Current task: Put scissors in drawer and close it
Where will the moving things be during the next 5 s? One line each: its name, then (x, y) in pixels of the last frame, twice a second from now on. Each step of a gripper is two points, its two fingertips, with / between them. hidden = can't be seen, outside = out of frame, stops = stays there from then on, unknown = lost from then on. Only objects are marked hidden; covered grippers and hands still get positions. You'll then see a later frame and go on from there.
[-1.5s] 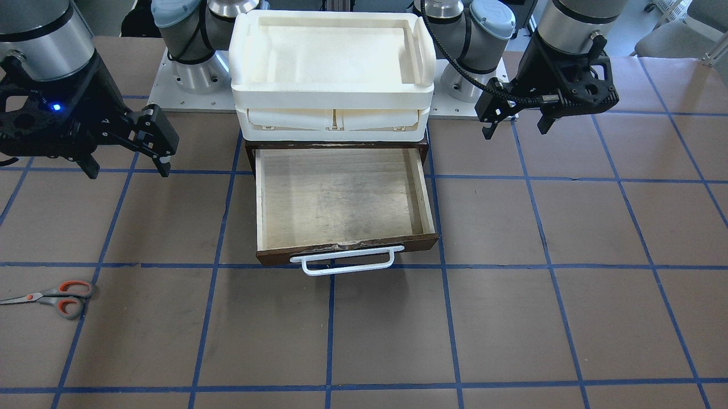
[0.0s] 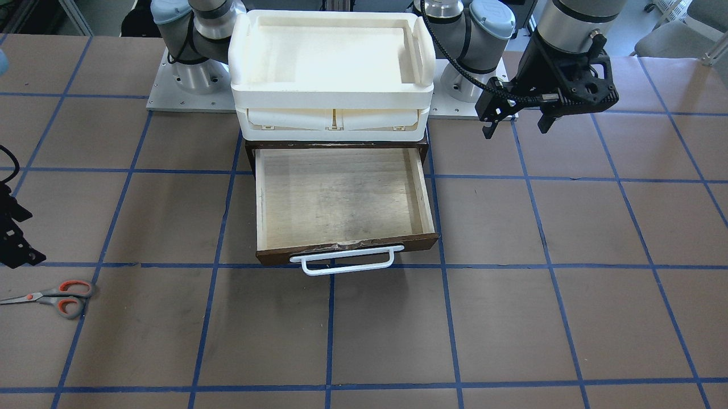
orange and grey scissors: (51, 298) (51, 298) (51, 298) (51, 298) (51, 297) (52, 295) (52, 293) (53, 293) (53, 292) (62, 282) (120, 259)
robot's right gripper: (38, 257)/(26, 218) (32, 295)/(36, 252) (29, 313)/(38, 270) (42, 314)/(49, 275) (47, 314)/(52, 278) (48, 311)/(53, 279) (48, 309)/(52, 281) (48, 303)/(51, 287) (51, 302)/(53, 287) (41, 294)/(44, 278) (63, 275)/(66, 258)

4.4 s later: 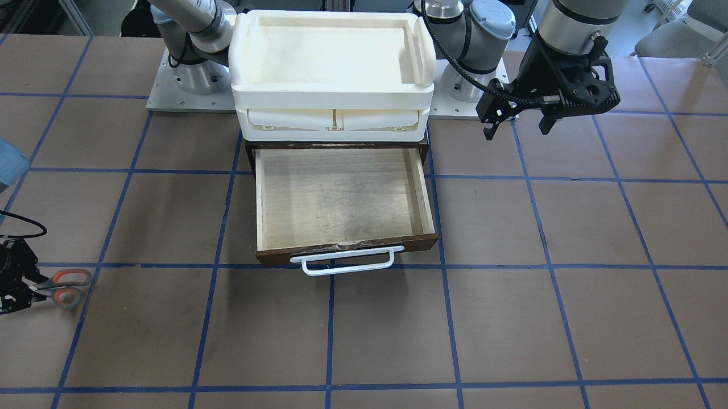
orange and grey scissors: (48, 287) (106, 264) (164, 241) (222, 220) (274, 213) (326, 206) (341, 202) stops
robot's right gripper: (42, 299)/(45, 283) (55, 278)/(58, 261) (107, 261)/(109, 243) (217, 227)/(218, 211) (293, 214)/(294, 198) (331, 212)/(332, 197) (340, 207)/(341, 192) (341, 206)/(343, 191) (340, 205)/(341, 191) (340, 205)/(341, 190) (351, 199)/(352, 183)

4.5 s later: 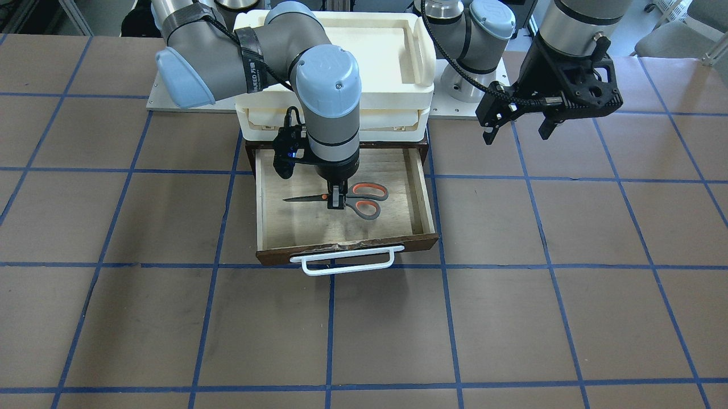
robot's left gripper: (541, 133)/(489, 139) (540, 131)/(488, 137) (536, 133)/(485, 139) (541, 139)/(489, 145) (558, 158)/(501, 164) (546, 175)/(487, 179) (526, 219)/(466, 221) (476, 273)/(420, 275) (429, 300)/(378, 306) (399, 298)/(353, 310) (388, 282)/(344, 295)
robot's right gripper: (341, 204)/(342, 190) (352, 199)/(352, 183) (350, 201)/(350, 181) (352, 208)/(352, 187) (314, 217)/(310, 196) (228, 200)/(217, 177) (191, 172)/(152, 155) (181, 142)/(122, 129) (192, 149)/(130, 143) (193, 155)/(130, 151) (192, 155)/(129, 151)

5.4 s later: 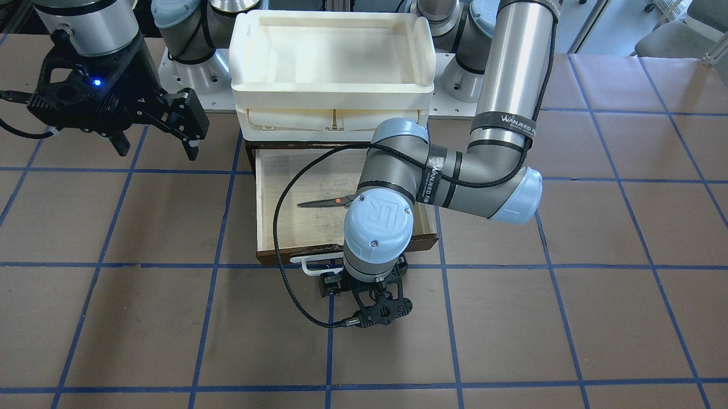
orange and grey scissors: (354, 203) (354, 195) (354, 197) (354, 200) (353, 201) (351, 193) (351, 193) (351, 190) (351, 185) (351, 180) (350, 178)
wooden drawer with white handle: (344, 204) (345, 197) (344, 199) (344, 202) (343, 202) (342, 195) (342, 195) (341, 192) (341, 187) stops
robot's left gripper: (385, 273)/(341, 286) (386, 261)/(343, 274) (386, 259)/(343, 271) (385, 268)/(340, 278) (385, 268)/(340, 278) (383, 259)/(338, 268) (383, 257)/(337, 265) (383, 264)/(336, 270) (382, 252)/(335, 258) (381, 239)/(335, 245) (379, 229)/(332, 235)

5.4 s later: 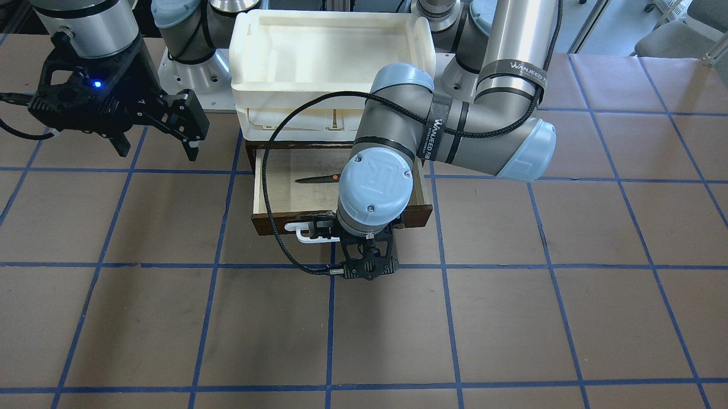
orange and grey scissors: (350, 178) (350, 171) (349, 163) (348, 156) (347, 152) hidden hidden hidden hidden hidden hidden
wooden drawer with white handle: (340, 182) (339, 175) (338, 168) (337, 160) (337, 156) (337, 156) (338, 155) (337, 152) (337, 149) stops
robot's left gripper: (378, 223)/(332, 229) (377, 211)/(331, 218) (372, 202)/(327, 209) (368, 191)/(324, 199) (369, 183)/(325, 192) (371, 208)/(326, 217) (373, 206)/(329, 215) (376, 194)/(333, 203) (373, 185)/(331, 194) (370, 180)/(328, 190) (370, 177)/(328, 186)

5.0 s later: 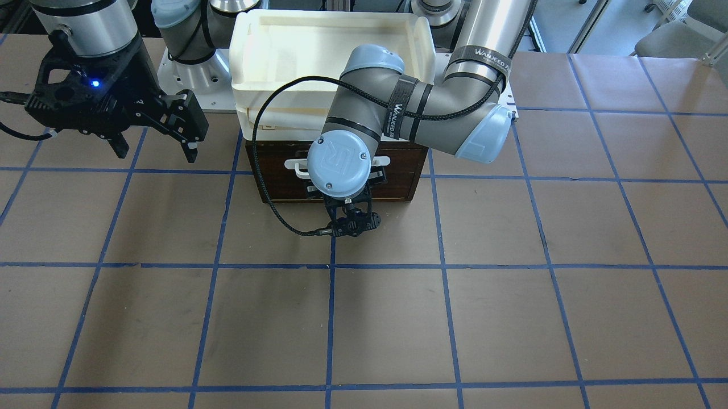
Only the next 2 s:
robot's left gripper: (370, 177)/(328, 186) (377, 188)/(334, 198) (427, 220)/(377, 230) (539, 211)/(482, 218) (590, 179)/(532, 184)

